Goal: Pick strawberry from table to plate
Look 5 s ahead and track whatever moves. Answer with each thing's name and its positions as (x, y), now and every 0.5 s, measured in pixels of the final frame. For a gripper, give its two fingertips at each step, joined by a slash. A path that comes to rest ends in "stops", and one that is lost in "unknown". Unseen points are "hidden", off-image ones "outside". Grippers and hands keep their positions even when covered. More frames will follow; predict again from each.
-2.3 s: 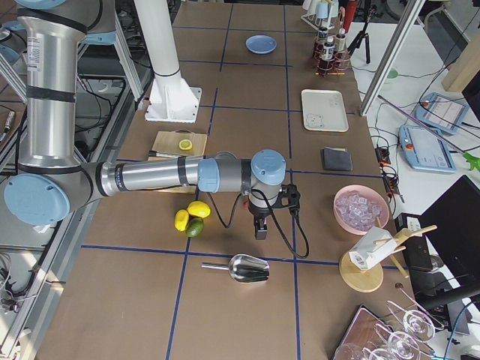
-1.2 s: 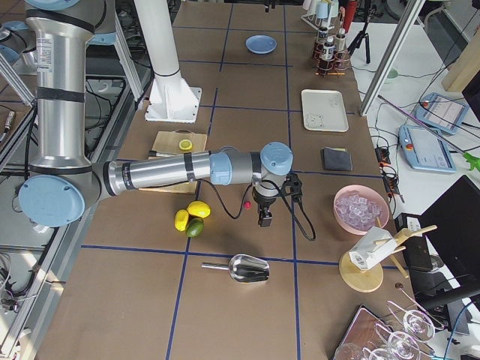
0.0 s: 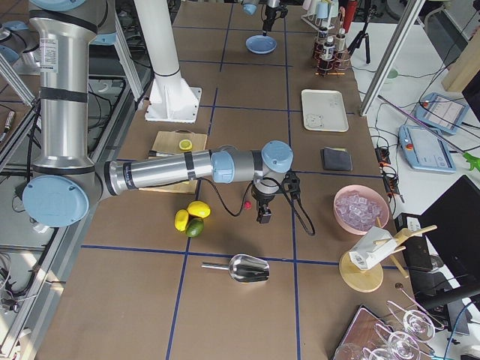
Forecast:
blue plate: (261, 44) (261, 44) (260, 46) (261, 53) (258, 72) (252, 100) (250, 105) stops
left gripper: (265, 223)/(261, 221) (265, 222)/(260, 221) (265, 222)/(260, 220) (265, 222)/(260, 220) (265, 220)/(260, 219) (265, 219)/(260, 217) (265, 210)/(261, 209) (263, 205)/(259, 202) (256, 208)/(254, 203) (250, 211)/(249, 204) (250, 192)/(250, 185)
right gripper: (264, 37)/(267, 34) (263, 39)/(265, 36) (265, 39)/(266, 36) (265, 46)/(266, 43) (261, 64)/(261, 61) (253, 90)/(253, 87) (251, 93)/(252, 90) (251, 93)/(252, 89) (251, 93)/(253, 88) stops

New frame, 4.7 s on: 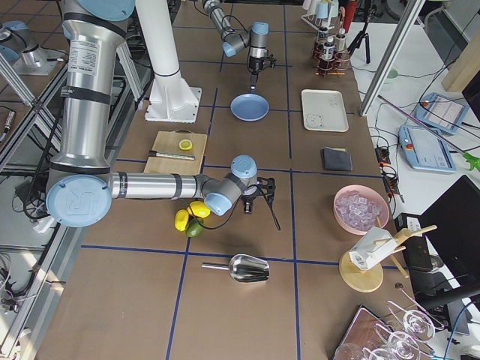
red strawberry: (247, 205) hidden hidden hidden hidden hidden (248, 108) hidden (248, 108) stops
left gripper: (247, 212)/(247, 204) (251, 181)/(251, 175) (253, 143)/(252, 139) (254, 103)/(250, 100) (251, 104)/(247, 101) (248, 106)/(245, 102) (247, 112)/(244, 107) (260, 157)/(258, 150) (271, 208)/(270, 199) (272, 247)/(270, 238) (270, 261)/(268, 252)
right gripper: (252, 92)/(254, 87) (252, 90)/(254, 84) (254, 82)/(257, 77) (258, 70)/(261, 65) (258, 69)/(261, 65) (258, 69)/(261, 64) (259, 66)/(262, 61) (265, 50)/(270, 45) (269, 40)/(275, 35) outside outside

